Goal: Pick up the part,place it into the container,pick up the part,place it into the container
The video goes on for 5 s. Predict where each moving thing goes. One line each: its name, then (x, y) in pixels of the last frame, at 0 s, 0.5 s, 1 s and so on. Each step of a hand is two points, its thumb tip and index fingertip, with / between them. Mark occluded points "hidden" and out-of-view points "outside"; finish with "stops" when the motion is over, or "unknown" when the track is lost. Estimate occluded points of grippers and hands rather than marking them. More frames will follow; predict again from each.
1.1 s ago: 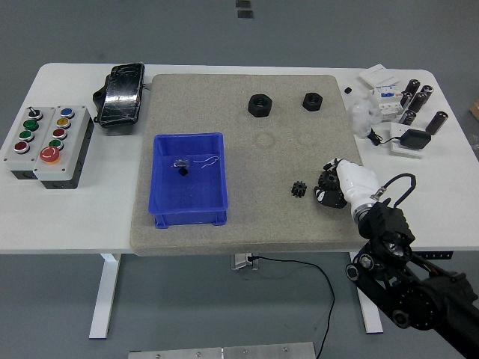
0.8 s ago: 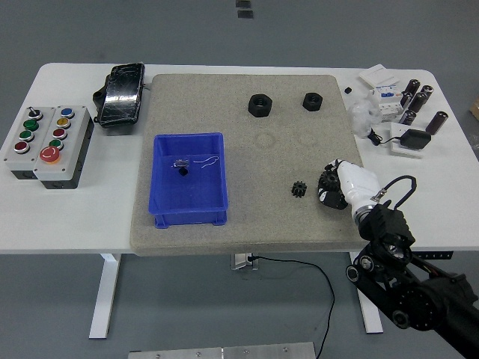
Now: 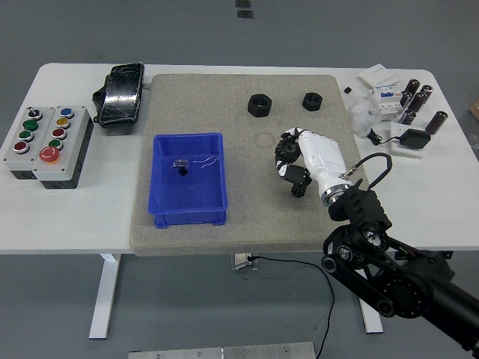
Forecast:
large black gear: (287, 150) (195, 167) (196, 180) (190, 197) (181, 199) stops
white and black robot hand: (278, 162)/(282, 137) (192, 182)/(187, 150) (191, 193)/(188, 162) (195, 190)/(194, 159) (227, 167)/(235, 136) (276, 180)/(287, 155) (287, 193)/(293, 171) (294, 192)/(292, 177) (290, 180)/(287, 169) (279, 172)/(281, 152) (278, 184)/(287, 148)

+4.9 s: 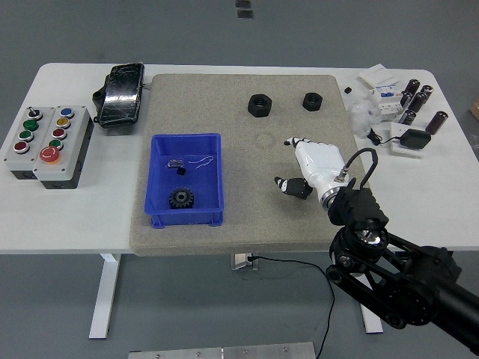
small black gear: (302, 191) (302, 191) (302, 191) (305, 189) (285, 171) (224, 164) (199, 180) hidden (210, 206) stops
white and black robot hand: (275, 179)/(284, 143) (287, 203)/(296, 170) (295, 200)/(302, 181) (301, 198)/(304, 179) (281, 181)/(284, 163) (221, 175)/(222, 155) (198, 192)/(197, 166) (210, 182)/(212, 147) (283, 134)/(294, 111) (376, 127)/(375, 104) (403, 121)/(400, 98)

